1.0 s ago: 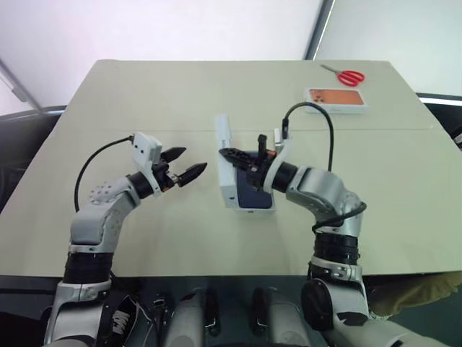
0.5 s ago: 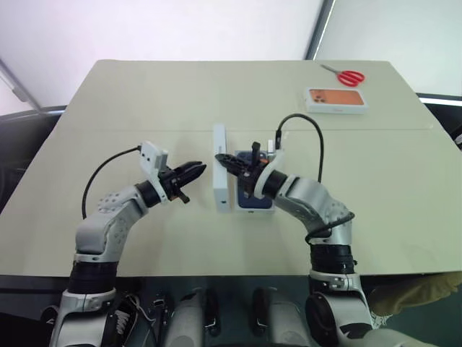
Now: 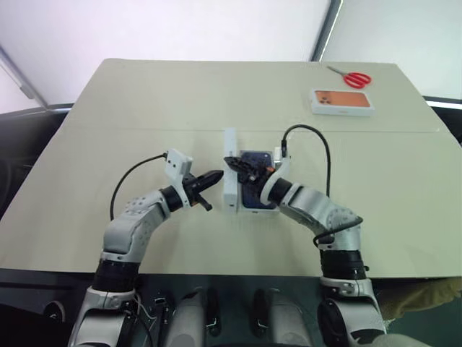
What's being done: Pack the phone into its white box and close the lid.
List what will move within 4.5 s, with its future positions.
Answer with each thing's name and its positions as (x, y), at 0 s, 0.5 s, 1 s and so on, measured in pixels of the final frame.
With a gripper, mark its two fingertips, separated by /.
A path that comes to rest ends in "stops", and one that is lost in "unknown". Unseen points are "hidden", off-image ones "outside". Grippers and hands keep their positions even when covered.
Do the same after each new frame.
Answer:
white box lid with blue phone picture: (230, 170) (256, 179) (256, 179) (257, 179) (261, 180) (263, 181) stops
left gripper: (224, 172)/(222, 171) (247, 171)/(245, 169) (228, 174)/(227, 172) (234, 181)/(232, 179) (239, 177)/(238, 176) (240, 171)/(239, 170) (259, 170)/(258, 169) (249, 178)/(244, 173) (207, 177)/(195, 162) (182, 179)/(165, 160)
right gripper: (224, 159)/(226, 158) (273, 145)/(275, 144) (276, 162)/(279, 160) (276, 166)/(278, 165) (275, 167)/(277, 165) (275, 169)/(277, 167) (278, 166)/(281, 164) (280, 175)/(285, 169) (290, 183)/(301, 163) (300, 184)/(315, 159)

